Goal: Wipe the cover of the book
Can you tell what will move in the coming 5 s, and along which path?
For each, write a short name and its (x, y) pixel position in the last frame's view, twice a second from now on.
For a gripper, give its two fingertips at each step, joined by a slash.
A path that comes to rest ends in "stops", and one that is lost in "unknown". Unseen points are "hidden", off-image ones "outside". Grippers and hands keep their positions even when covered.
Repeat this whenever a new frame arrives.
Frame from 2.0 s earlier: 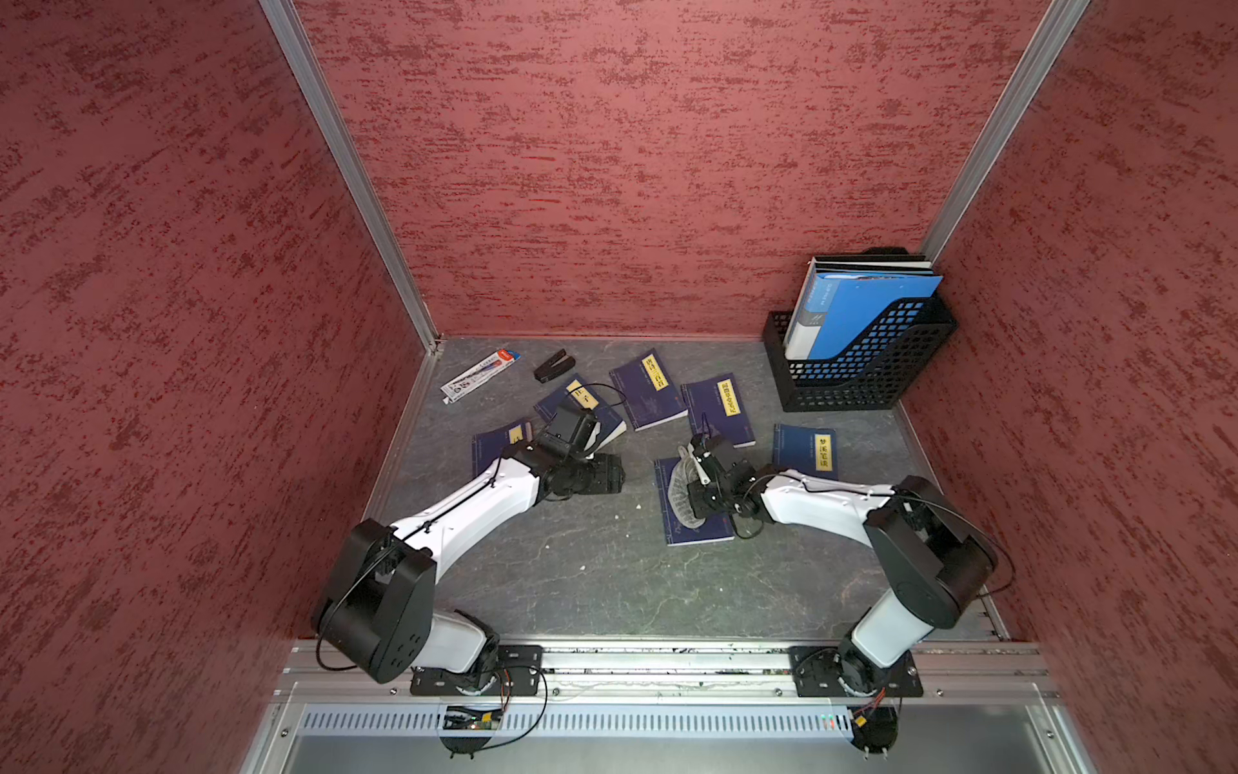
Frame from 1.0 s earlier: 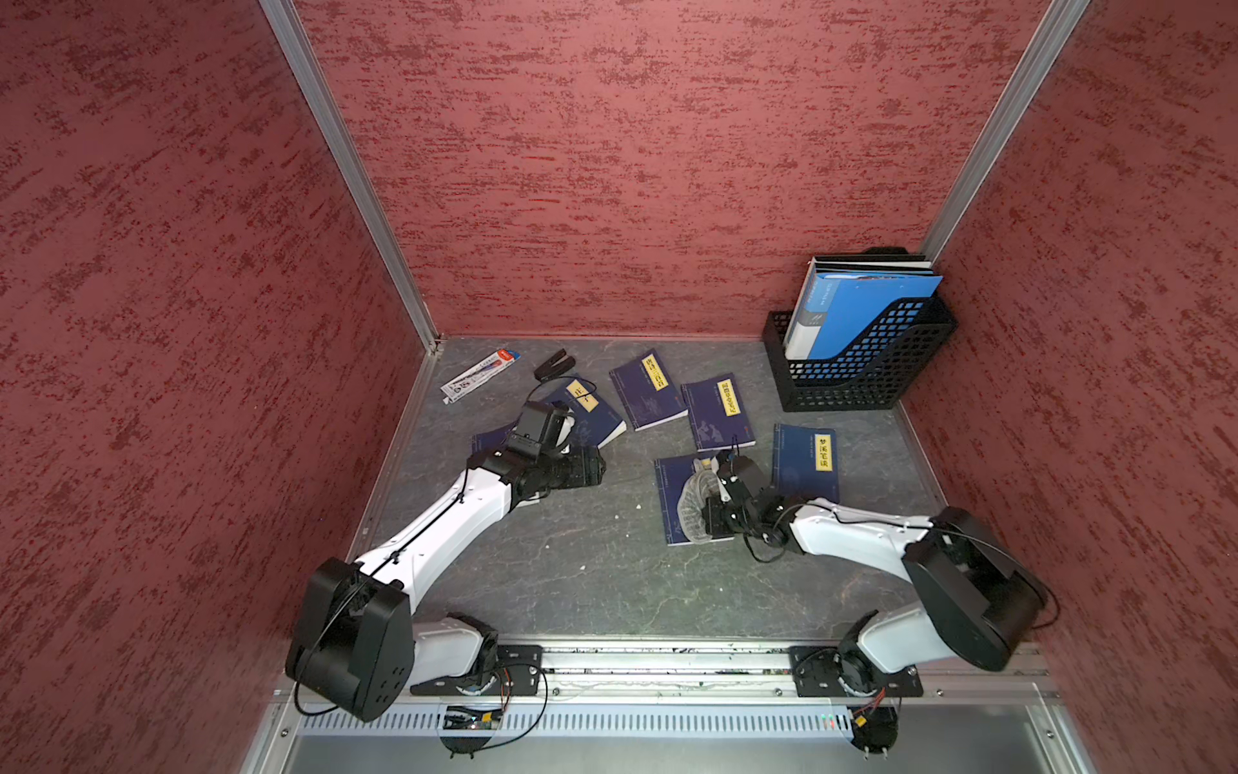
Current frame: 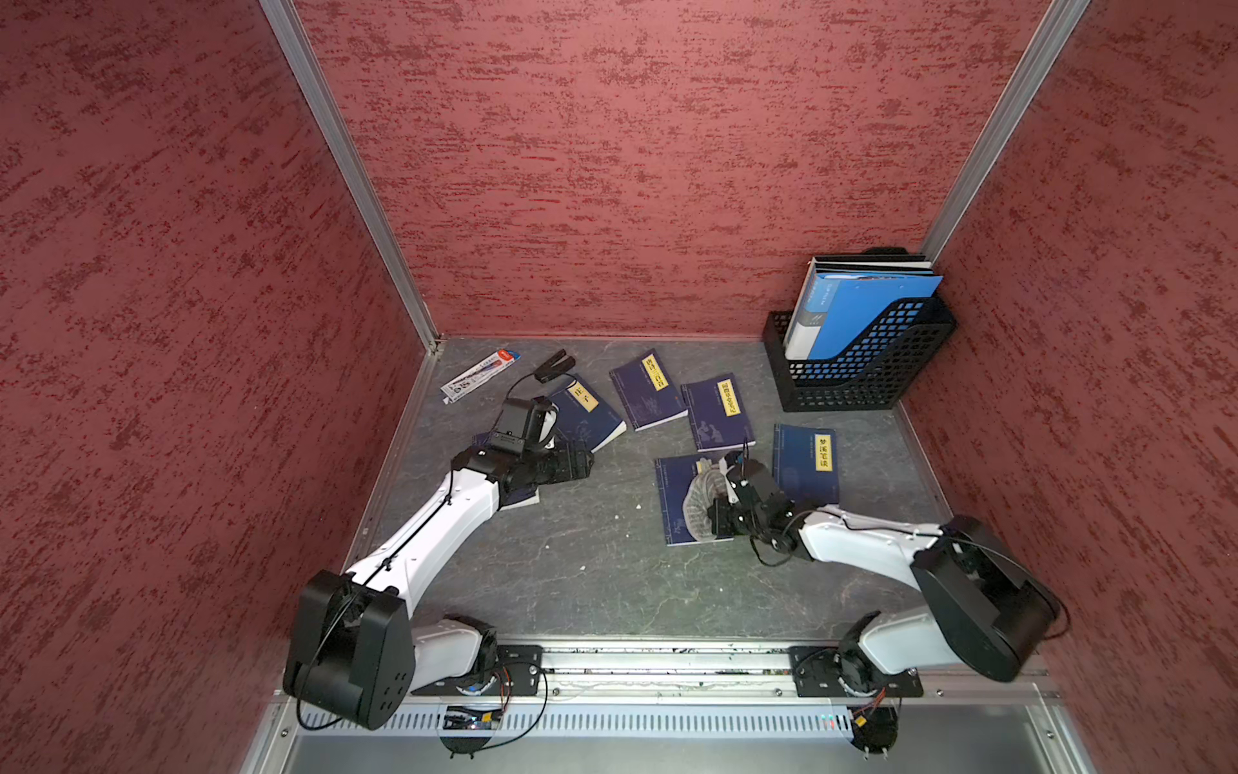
grey striped cloth: (702, 501) (697, 499) (682, 486) (676, 486) (666, 470) (661, 470) (656, 462) (667, 515) (675, 522) (675, 513) (668, 492)
robot's right gripper: (713, 511)/(714, 511) (712, 516)/(714, 516) (685, 470)/(686, 470) (689, 518)/(691, 518) (669, 465)/(670, 465) (674, 512)/(676, 512) (664, 468)/(665, 468) (678, 521)/(679, 521) (685, 531)/(686, 531) (678, 482)/(679, 482) (686, 497)/(687, 497)

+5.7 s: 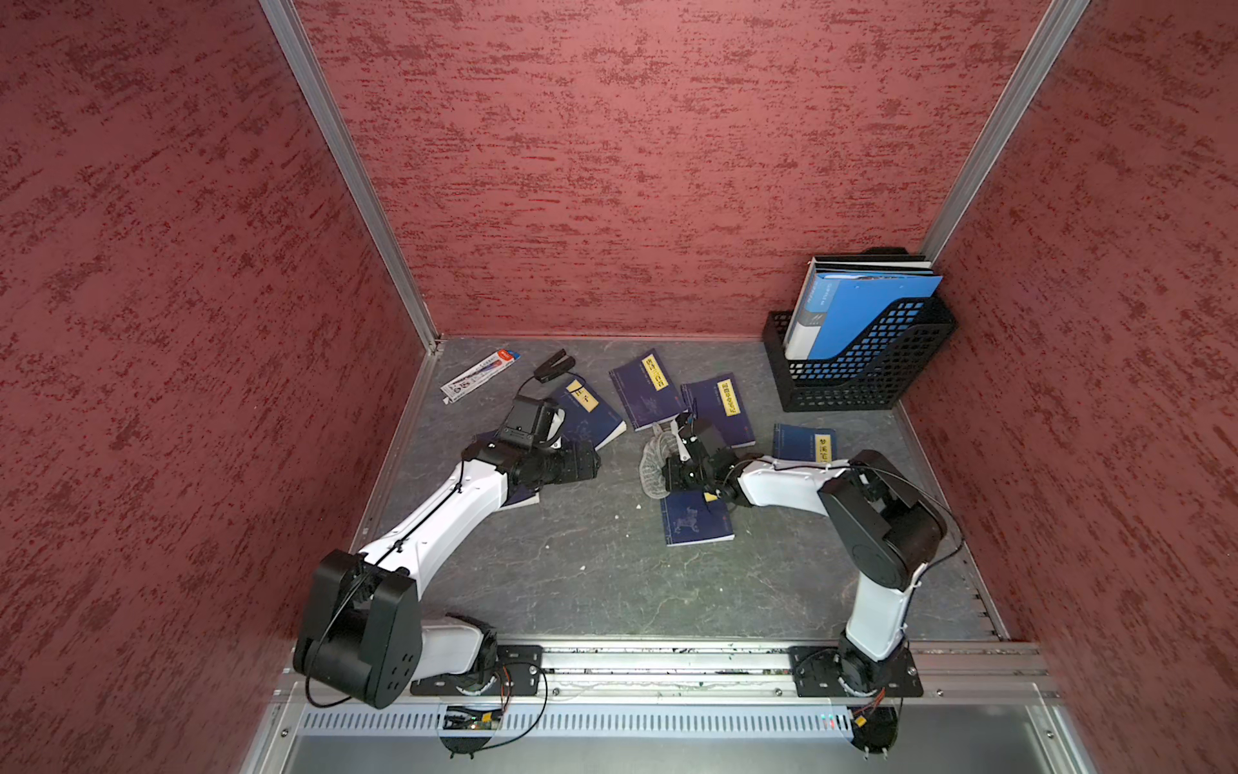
grey striped cloth: (660, 464) (667, 471) (675, 478) (685, 494) (677, 494) (665, 479) (673, 513) (667, 483) (678, 485) stops
robot's right gripper: (669, 470)/(670, 469) (688, 529)/(689, 529) (677, 478)/(678, 478) (698, 507)/(699, 507) (694, 516)/(696, 516) (667, 471)/(668, 471) (684, 533)/(686, 533) (673, 490)/(675, 490) (689, 487)/(690, 487) (701, 524)/(703, 524) (691, 475)/(692, 475)

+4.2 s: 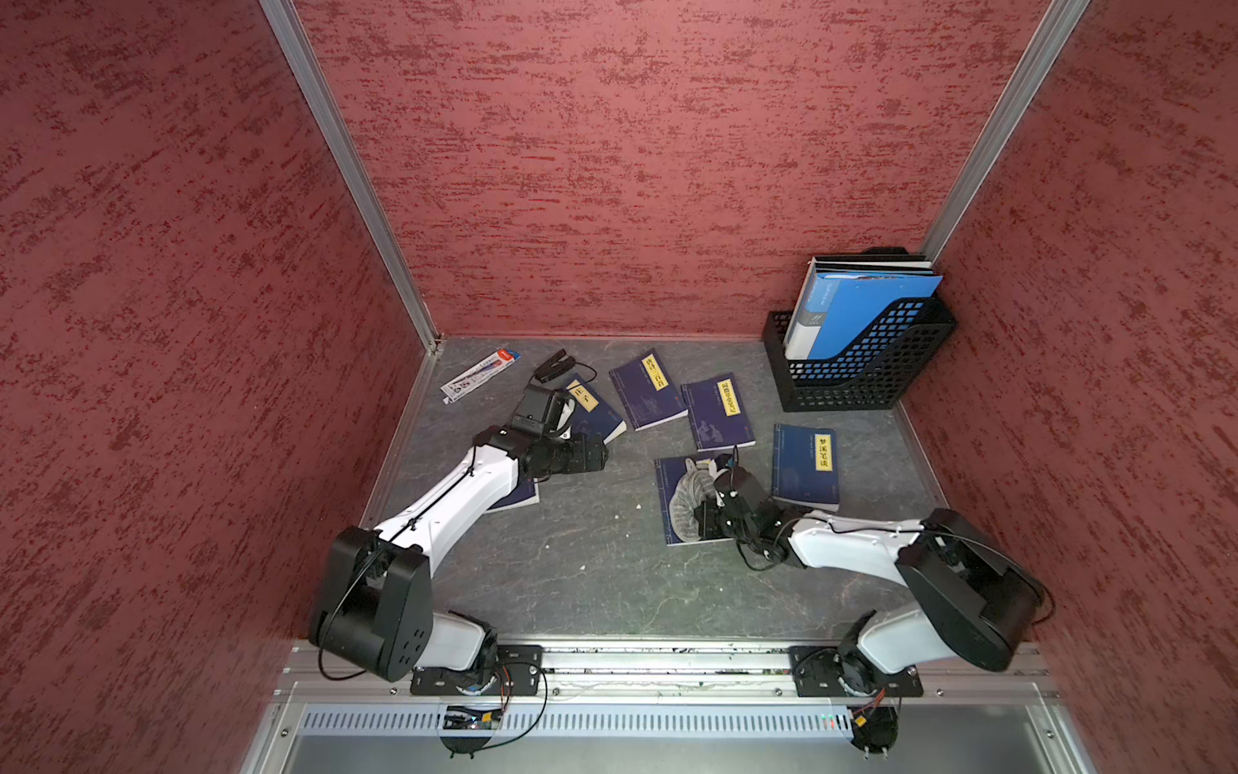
grey striped cloth: (689, 503) (679, 482) (693, 493) (698, 478) (700, 461) (718, 509) (743, 486) (764, 480) (786, 474) (803, 474) (803, 476)
robot's left gripper: (564, 460)/(606, 455) (565, 460)/(608, 455) (569, 457)/(611, 452) (572, 461)/(614, 457) (574, 462)/(615, 458) (579, 459)/(620, 455) (592, 460)/(633, 459) (598, 464)/(639, 463) (611, 476)/(651, 476) (636, 484)/(672, 484) (651, 494)/(679, 493)
robot's right gripper: (699, 515)/(700, 515) (689, 491)/(691, 491) (701, 505)/(703, 505) (710, 513)/(713, 513) (710, 468)/(712, 468) (727, 519)/(729, 519) (752, 491)/(755, 492) (796, 472)/(811, 477) (778, 460)/(805, 466) (721, 492)/(741, 494) (721, 502)/(733, 504)

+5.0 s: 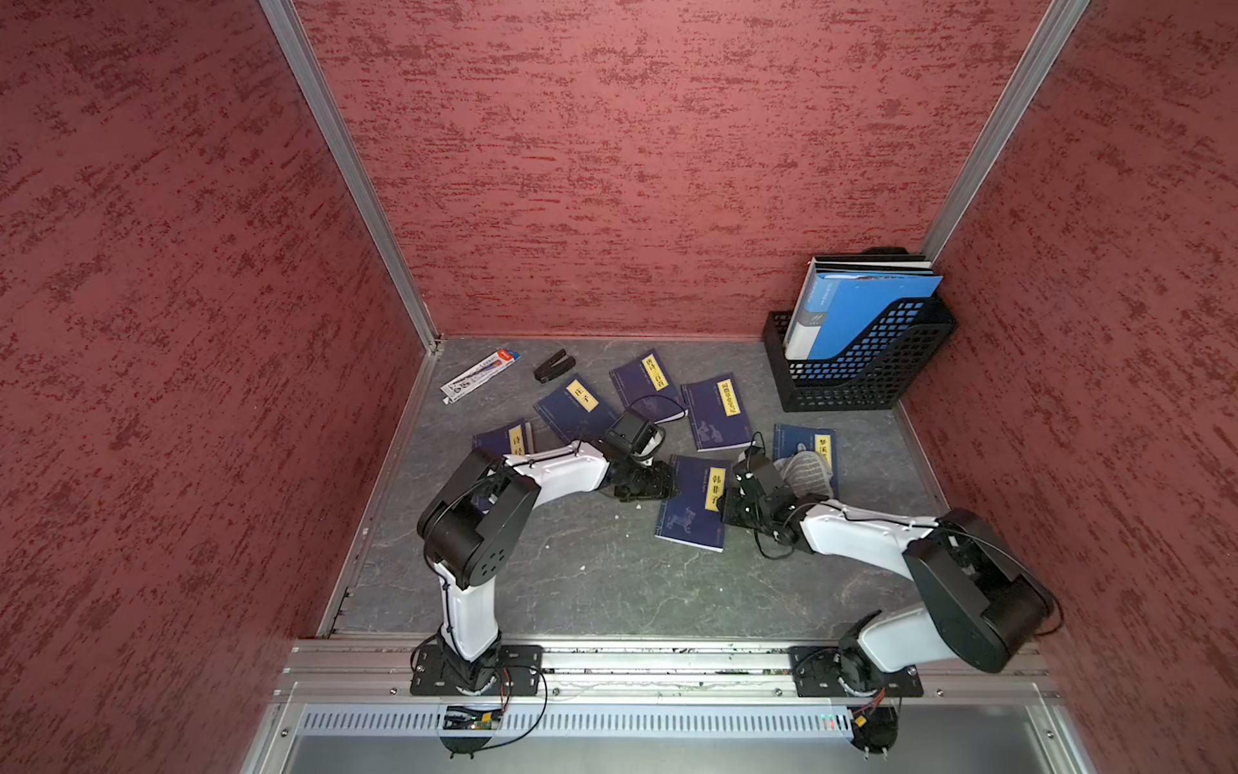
dark purple book with yellow label: (693, 501) (694, 503) (700, 496) (635, 470) (566, 442) (519, 437) (512, 449) (514, 442) (503, 459) stops
robot's left gripper: (651, 494)/(679, 493) (665, 497)/(688, 493) (681, 487)/(691, 484) (670, 479)/(672, 478) (553, 429)/(555, 428) (492, 440)/(494, 438) (490, 448)/(491, 446) (494, 438)/(496, 436) (482, 455)/(484, 453) (484, 462)/(486, 460) (481, 468)/(490, 462)
robot's right gripper: (721, 502)/(733, 504) (721, 503)/(728, 504) (720, 500)/(726, 502) (711, 494)/(732, 497) (699, 479)/(723, 480) (685, 469)/(709, 467) stops

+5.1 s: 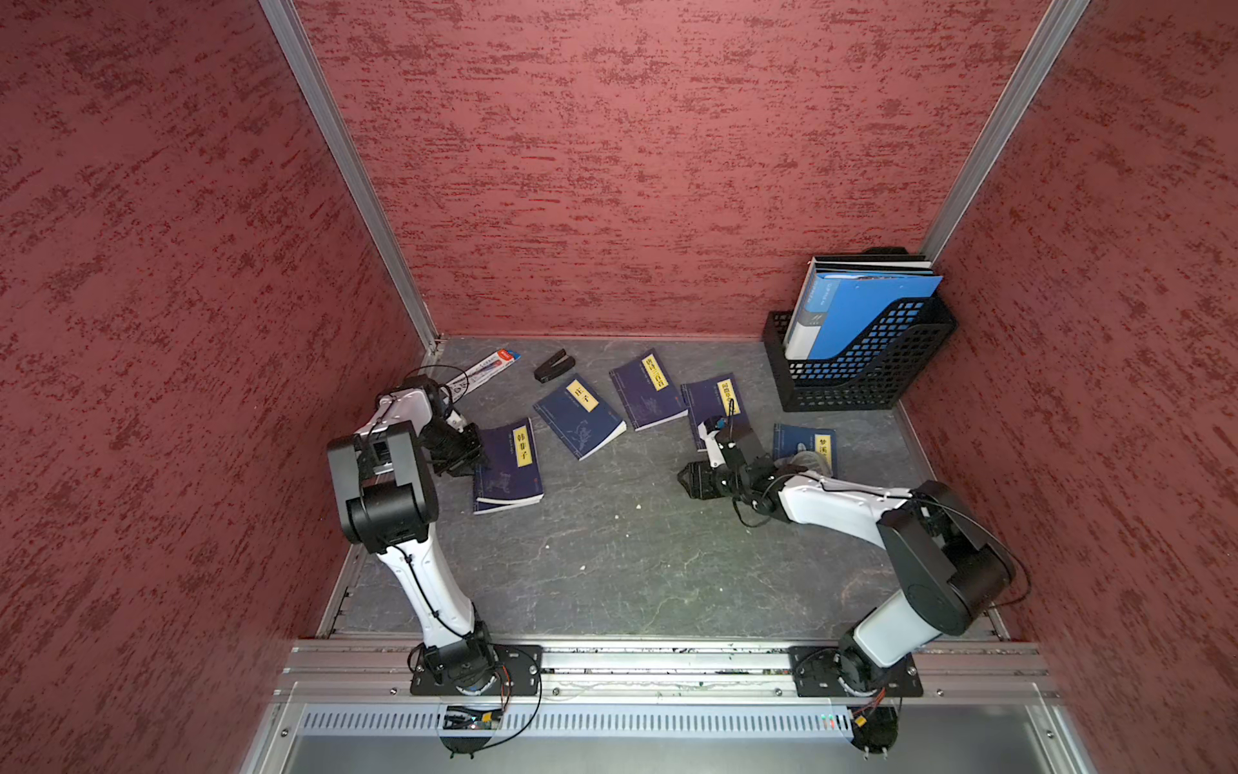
grey striped cloth: (803, 476) (803, 476) (803, 476) (803, 476) (803, 476) (793, 482) (793, 482) (793, 482) (771, 480) (763, 482) (754, 484)
blue book with yellow label: (805, 466) (805, 466) (805, 466) (805, 466) (805, 466) (805, 466) (805, 466) (805, 466) (787, 466) (781, 468) (776, 470)
robot's left gripper: (480, 472)/(491, 465) (467, 478)/(490, 465) (503, 469)/(538, 459) (508, 488)/(544, 482) (500, 487)/(538, 483) (548, 458)/(584, 452) (589, 449)/(622, 443) (594, 450)/(626, 445) (592, 445)/(623, 439) (625, 445)/(654, 442) (704, 469)/(732, 470)
robot's right gripper: (680, 476)/(703, 472) (680, 476)/(703, 472) (681, 478)/(704, 475) (682, 480)/(706, 477) (683, 481)/(707, 477) (741, 438)/(771, 441) (820, 440)/(850, 453) (823, 450)/(841, 457) (806, 457)/(818, 461) (797, 458)/(822, 466) (802, 439)/(827, 448)

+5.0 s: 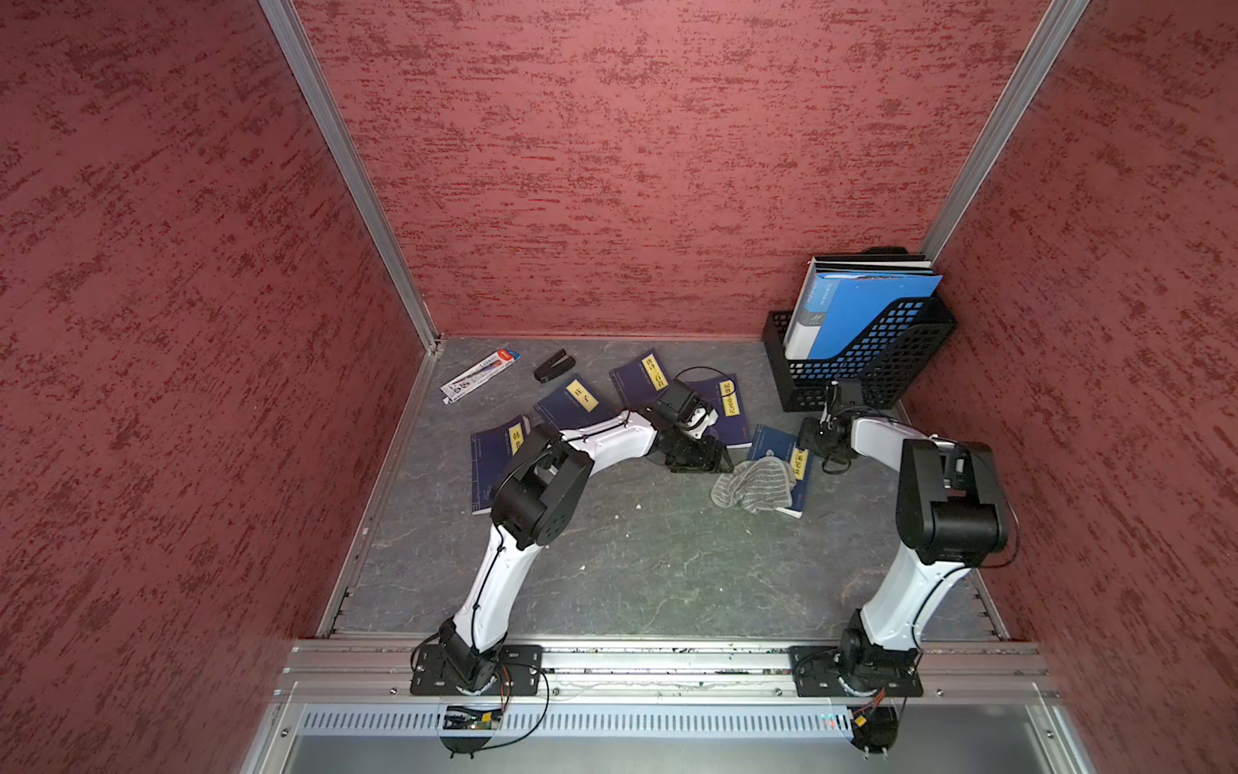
grey striped cloth: (754, 484) (756, 486) (768, 493) (749, 511) (728, 529) (681, 521) (660, 513) (662, 515) (663, 513) (644, 501) (640, 499)
blue book with yellow label: (776, 470) (776, 470) (780, 474) (763, 493) (743, 513) (694, 517) (679, 519) (677, 517) (673, 501) (663, 495) (663, 495)
robot's left gripper: (704, 469)/(732, 470) (731, 476)/(753, 477) (744, 487)/(757, 487) (745, 498)/(752, 498) (718, 527)/(726, 527) (667, 509)/(675, 507) (634, 503)/(655, 499) (627, 514)/(652, 509) (637, 502)/(661, 496) (609, 488)/(635, 479) (583, 459)/(610, 448)
robot's right gripper: (802, 439)/(827, 448) (800, 444)/(818, 450) (795, 464)/(809, 470) (792, 482)/(806, 487) (762, 499)/(777, 503) (700, 494)/(714, 496) (676, 475)/(696, 475) (702, 515)/(722, 513) (690, 523)/(705, 522) (683, 490)/(705, 487) (637, 489)/(664, 479)

